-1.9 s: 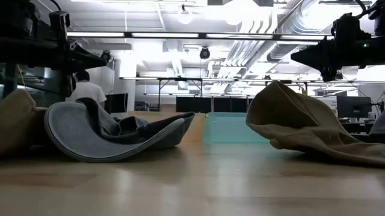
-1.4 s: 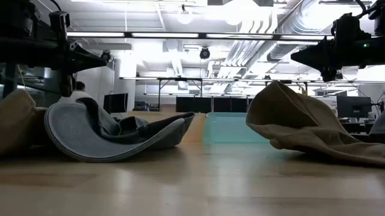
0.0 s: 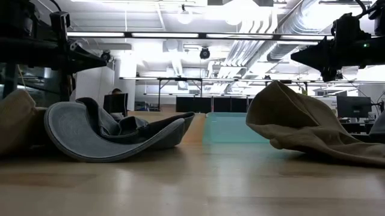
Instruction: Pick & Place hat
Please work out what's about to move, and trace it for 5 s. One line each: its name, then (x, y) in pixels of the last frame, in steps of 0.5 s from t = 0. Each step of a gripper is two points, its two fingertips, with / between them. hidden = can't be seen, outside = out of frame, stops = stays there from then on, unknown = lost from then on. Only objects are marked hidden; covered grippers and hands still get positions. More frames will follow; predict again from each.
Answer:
robot's left gripper: (106, 63)/(106, 63) (106, 59)/(106, 59) (106, 55)/(106, 55) (100, 31)/(99, 27) (104, 31)/(104, 12) (91, 46)/(93, 31) (56, 66)/(72, 58) (33, 62)/(56, 60) (3, 63)/(33, 64) outside/(6, 99) outside

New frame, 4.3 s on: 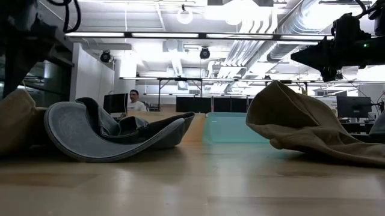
tan baseball cap: (17, 124) (17, 124) (18, 125) (19, 125) (20, 125) (20, 125) (19, 125) (16, 126) (14, 122) (17, 102) (21, 75)
robot's left gripper: outside/(11, 91) outside/(5, 112) outside outside outside outside outside outside outside outside outside

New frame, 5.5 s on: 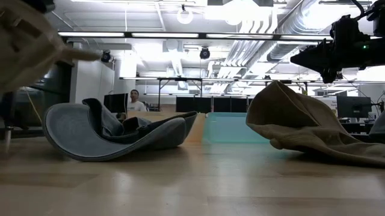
tan baseball cap: (25, 48) (72, 11) (131, 2) (160, 8) (179, 34) (177, 67) (171, 87) (164, 106) (160, 118) (158, 118) (155, 116)
robot's left gripper: outside outside outside outside (147, 14)/(147, 14) (156, 57)/(156, 57) (152, 87)/(152, 87) (149, 98)/(149, 98) (144, 113)/(144, 112) (145, 116)/(155, 111) (143, 117)/(155, 115)

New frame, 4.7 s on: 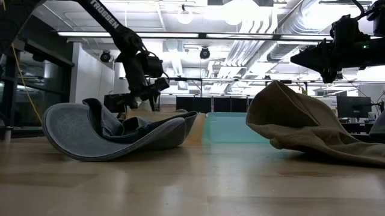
orange plastic bin: (165, 127) (160, 126) (155, 126) stops
robot's left gripper: (143, 120)/(156, 115) (150, 107)/(161, 104) (150, 96)/(160, 95) (167, 96)/(167, 96) (169, 106)/(169, 106) (163, 117)/(163, 117) (164, 107)/(164, 107) (188, 83)/(188, 83) (204, 72)/(204, 72) (205, 66)/(205, 66) (200, 50)/(200, 50)

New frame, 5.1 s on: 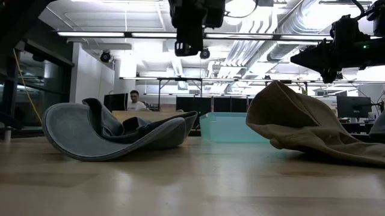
robot's left gripper: (198, 46)/(198, 46) (186, 35)/(186, 35) (204, 31)/(204, 31) (253, 32)/(254, 31) (260, 74)/(265, 55) (258, 86)/(261, 73) (265, 94)/(266, 83) (281, 96)/(286, 88) (278, 113)/(281, 109) (290, 108)/(296, 104) (296, 103)/(300, 101)

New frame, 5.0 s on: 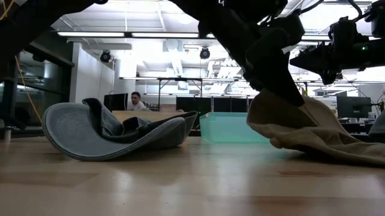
tan baseball cap: (306, 127) (306, 129) (298, 130) (266, 118) (242, 95) (238, 60) (233, 24) (210, 26) (184, 28) (193, 28) (209, 29)
gray denim cap: (379, 130) (378, 127) (373, 124) (353, 125) (338, 127) (336, 129) stops
robot's left gripper: (296, 103)/(300, 101) (294, 104)/(295, 104) (287, 107)/(287, 107) (263, 80)/(263, 80) (251, 56)/(251, 56) (244, 5)/(244, 5) outside (198, 6)/(198, 6) (178, 1)/(178, 1) (181, 9)/(181, 9) (198, 11)/(198, 11)

